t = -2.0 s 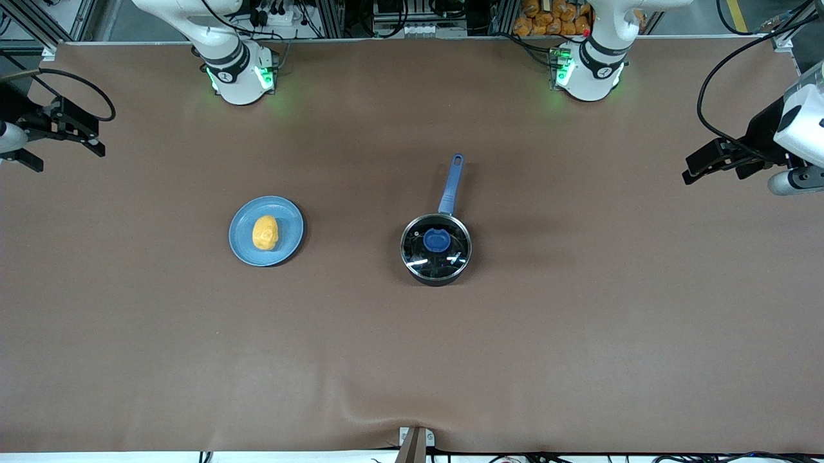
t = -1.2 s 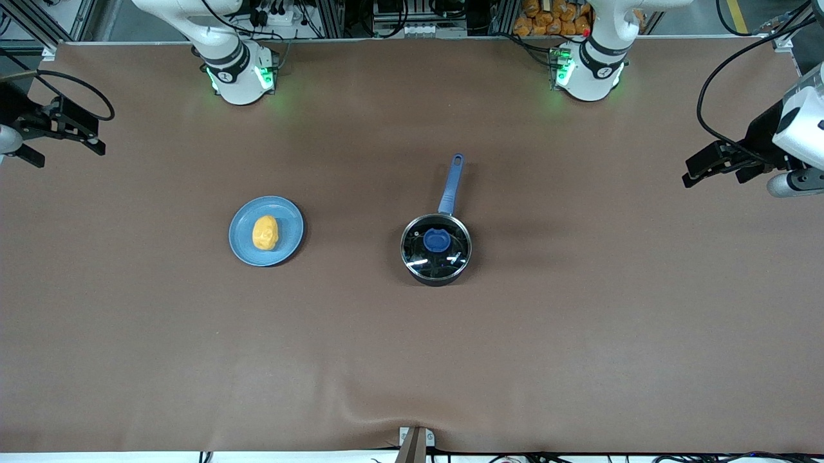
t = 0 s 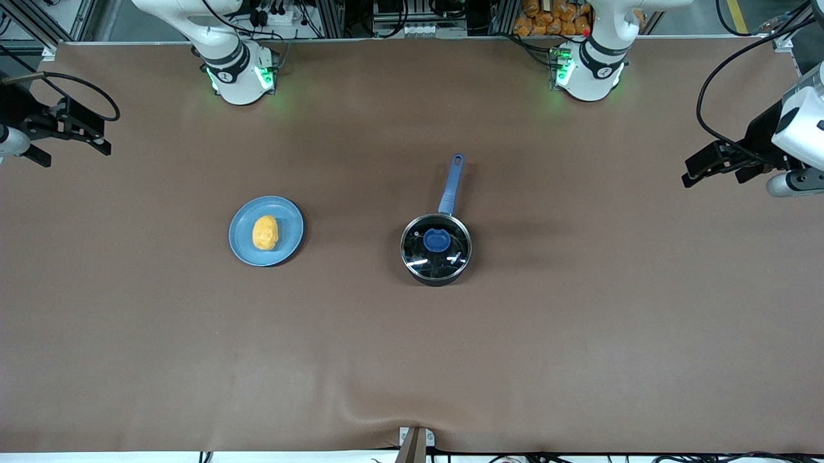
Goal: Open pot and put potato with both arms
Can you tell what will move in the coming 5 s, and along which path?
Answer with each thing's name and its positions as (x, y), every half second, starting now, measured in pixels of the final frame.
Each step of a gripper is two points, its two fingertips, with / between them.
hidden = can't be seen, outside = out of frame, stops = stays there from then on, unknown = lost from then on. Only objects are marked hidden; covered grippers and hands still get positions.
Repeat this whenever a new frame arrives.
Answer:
robot's left gripper: (687, 183)/(735, 179) (686, 183)/(735, 179) (677, 189)/(724, 185) (639, 223)/(682, 219) (551, 236)/(591, 228) (472, 236)/(511, 225) (432, 240)/(467, 227) (423, 240)/(457, 228) (420, 241)/(453, 230) (419, 242)/(453, 230) (424, 242)/(446, 234)

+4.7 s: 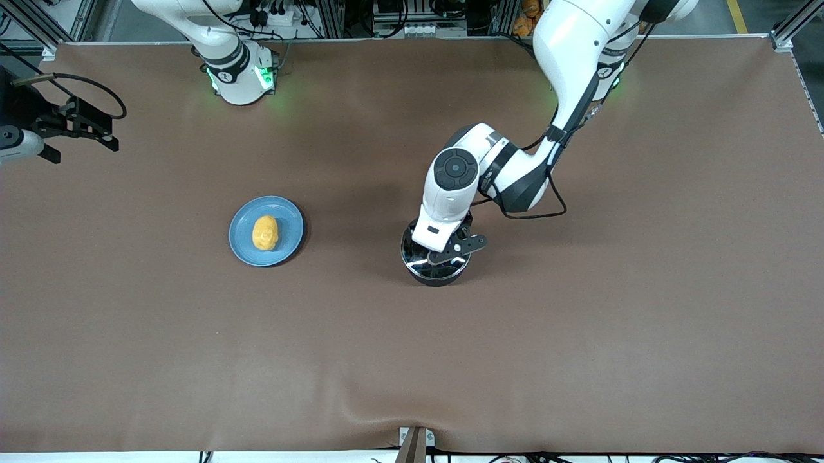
glass lid with blue knob: (435, 247) (451, 251) (467, 256) (511, 254) (578, 250) (600, 260) (587, 269) (575, 271) stops
yellow potato: (265, 233) (265, 233) (265, 233) (265, 233) (265, 233) (265, 233) (265, 233) (265, 233) (264, 234) (270, 240) (311, 250)
robot's left gripper: (420, 242)/(452, 231) (424, 242)/(445, 235) (428, 247)/(450, 240) (492, 253)/(515, 244) (568, 234)/(591, 230) (590, 251)/(612, 249) (575, 263)/(595, 262) (572, 264)/(597, 262) (576, 262)/(610, 260) (641, 210)/(683, 207) (684, 178)/(733, 175)
robot's right gripper: (62, 158)/(116, 146) (62, 158)/(116, 147) (68, 166)/(121, 155) (93, 209)/(141, 199) (142, 224)/(182, 221) (192, 232)/(227, 232) (230, 235)/(263, 237) (239, 234)/(271, 236) (249, 230)/(276, 231) (256, 237)/(276, 239) (297, 246)/(321, 249)

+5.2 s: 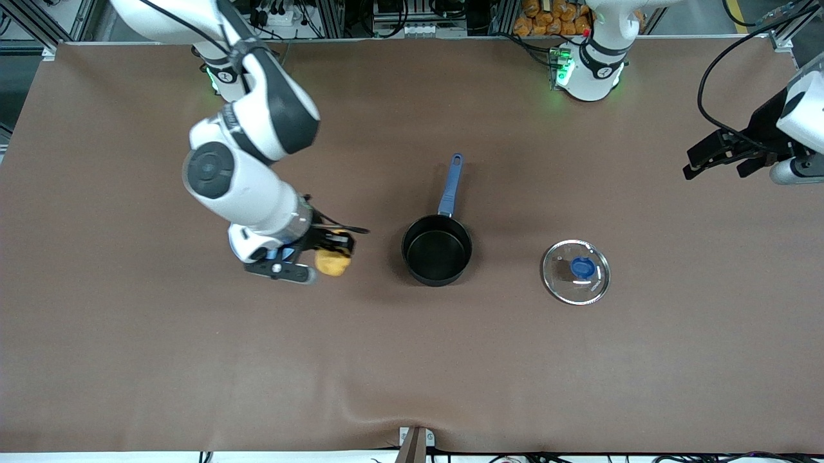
yellow potato: (332, 253) (413, 256) (427, 253) (437, 251) stops
robot's left gripper: (687, 176)/(736, 173) (687, 172)/(736, 170) (684, 174)/(733, 172) (684, 175)/(732, 173) (684, 175)/(732, 173) (678, 175)/(727, 173) (678, 175)/(727, 173) (678, 177)/(727, 176) (686, 179)/(735, 178) (679, 181)/(728, 182) (673, 181)/(723, 183)
robot's right gripper: (322, 249)/(347, 253) (407, 250)/(431, 253) (421, 243)/(443, 246) (427, 238)/(448, 240) (429, 242)/(450, 244) (427, 243)/(453, 246) (421, 247)/(456, 251) (359, 252)/(401, 260) (245, 253)/(289, 259) (125, 230)/(178, 224) (67, 189)/(124, 184)

